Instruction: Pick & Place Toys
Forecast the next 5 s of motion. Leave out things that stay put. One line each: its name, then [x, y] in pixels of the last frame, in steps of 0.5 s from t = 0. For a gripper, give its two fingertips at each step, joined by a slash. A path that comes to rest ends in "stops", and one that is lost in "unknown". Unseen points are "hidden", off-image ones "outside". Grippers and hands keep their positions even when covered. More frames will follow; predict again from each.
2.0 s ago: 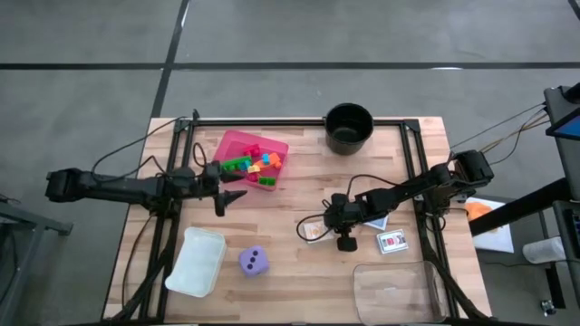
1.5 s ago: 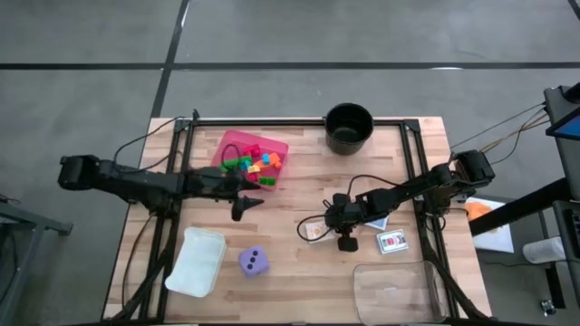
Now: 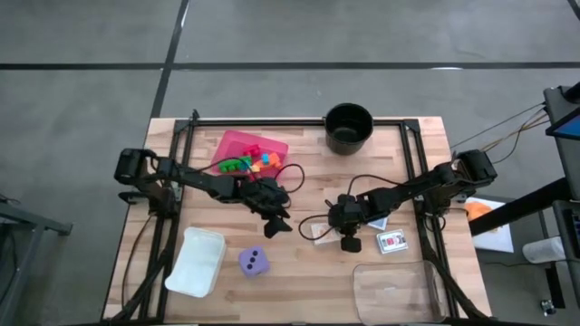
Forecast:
orange card deck: [326, 232] [337, 226] [336, 226] [335, 224] [335, 223] [335, 223] [338, 220] [324, 219] stops
robot's left gripper: [290, 219]/[292, 231] [291, 218]/[293, 230] [291, 217]/[293, 230] [291, 217]/[293, 230] [291, 217]/[293, 230] [291, 217]/[293, 230] [294, 217]/[295, 230] [310, 220]/[312, 231] [307, 218]/[312, 226] [305, 214]/[311, 222] [306, 212]/[313, 219]
robot's right gripper: [340, 232]/[340, 232] [347, 223]/[347, 223] [346, 219]/[346, 219] [349, 221]/[349, 221] [349, 220]/[349, 220] [348, 222]/[348, 222] [350, 223]/[350, 223] [348, 224]/[348, 224] [339, 224]/[339, 224] [336, 226]/[336, 226] [336, 229]/[336, 229]

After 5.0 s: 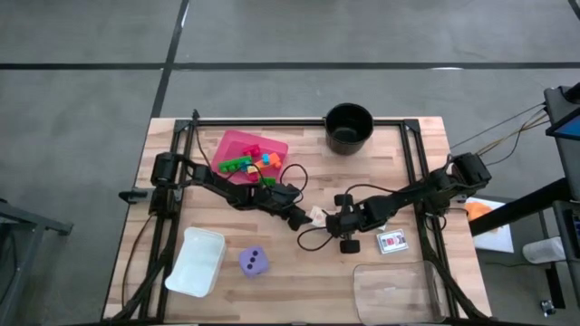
robot's left gripper: [306, 212]/[313, 219] [305, 210]/[314, 218] [310, 212]/[318, 221] [310, 212]/[318, 221] [310, 213]/[318, 222] [309, 216]/[317, 225] [310, 219]/[318, 228] stops

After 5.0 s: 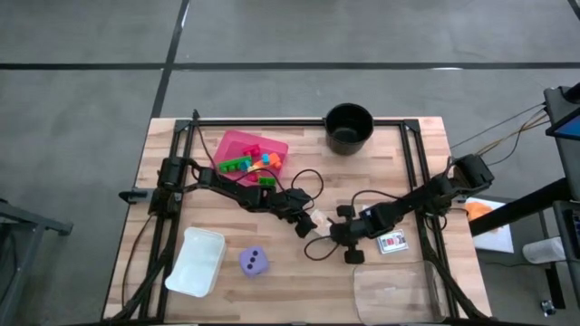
orange card deck: [322, 224] [321, 224] [321, 224] [320, 224] [319, 223] [315, 223] [315, 223] [314, 226] [315, 229] [316, 218] [317, 195]
robot's left gripper: [308, 221]/[315, 231] [307, 221]/[314, 231] [305, 219]/[312, 230] [297, 209]/[305, 221] [298, 210]/[306, 221] [300, 212]/[308, 223] [302, 218]/[310, 228] [305, 230]/[309, 237] [305, 238]/[306, 240] [312, 221]/[312, 224] [314, 198]/[315, 201]
robot's right gripper: [339, 239]/[339, 239] [337, 230]/[337, 230] [333, 232]/[333, 232] [334, 230]/[334, 230] [329, 230]/[329, 230] [327, 234]/[327, 234] [328, 235]/[328, 235] [330, 235]/[330, 235] [325, 238]/[325, 238] [334, 233]/[334, 233] [343, 226]/[343, 225]

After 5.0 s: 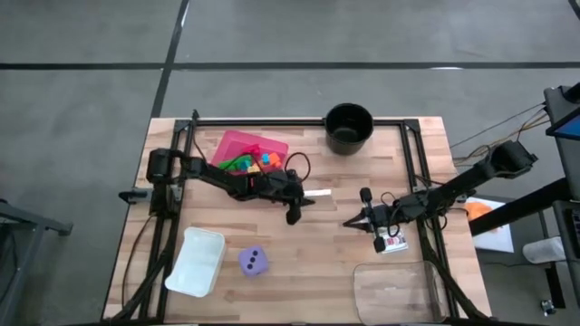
orange card deck: [317, 195] [301, 208] [285, 221] [282, 234] [330, 243] [353, 245] [341, 232] [333, 222] [333, 219] [334, 221] [348, 237]
robot's left gripper: [314, 198]/[315, 201] [288, 220]/[287, 223] [258, 230]/[257, 234] [282, 233]/[282, 237] [327, 242]/[327, 246] [355, 254]/[354, 258] [334, 228]/[335, 232] [327, 221]/[328, 224] [329, 218]/[330, 222] [328, 221]/[329, 225] [319, 217]/[321, 233]
robot's right gripper: [343, 226]/[343, 225] [340, 228]/[340, 228] [334, 233]/[334, 233] [335, 231]/[335, 231] [357, 222]/[357, 222] [370, 216]/[370, 216] [361, 216]/[361, 216] [353, 229]/[349, 209] [342, 229]/[340, 213] [332, 226]/[332, 223] [346, 229]/[345, 226]

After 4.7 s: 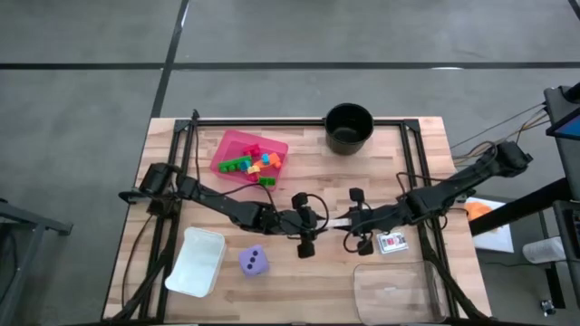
orange card deck: [334, 223] [357, 247] [379, 271] [377, 279] [377, 280] [374, 281] [372, 286] [371, 292] stops
robot's left gripper: [326, 219]/[328, 230] [313, 216]/[315, 232] stops
robot's right gripper: [334, 226]/[334, 223] [357, 240]/[356, 237] [384, 276]/[383, 273] [384, 284]/[383, 281] [387, 293]/[381, 276] [384, 280]/[377, 261] [375, 236]/[376, 219] [382, 217]/[382, 217] [386, 215]/[386, 215] [380, 215]/[380, 215] [376, 216]/[376, 216]

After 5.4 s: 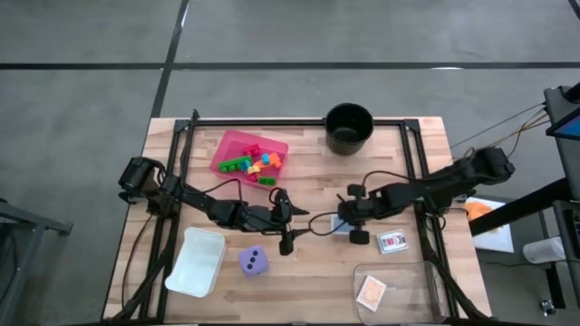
blue card deck: [344, 225] [344, 225] [339, 226] [332, 226] [322, 226] [321, 228] [320, 230] [320, 230] stops
robot's left gripper: [310, 214]/[312, 230] [308, 215]/[310, 230] [306, 212]/[309, 227] [295, 207]/[300, 221] [294, 216]/[297, 229] [298, 222]/[302, 236] [306, 223]/[309, 237] [306, 225]/[309, 239] [306, 230]/[308, 244] [305, 231]/[308, 245] [309, 230]/[311, 240]
robot's right gripper: [344, 218]/[344, 218] [343, 218]/[343, 218] [362, 224]/[362, 224] [341, 220]/[341, 220] [333, 219]/[333, 219] [335, 221]/[335, 221] [328, 222]/[328, 222] [328, 219]/[328, 215] [330, 229]/[329, 213] [327, 232]/[327, 217] [324, 228]/[324, 216]

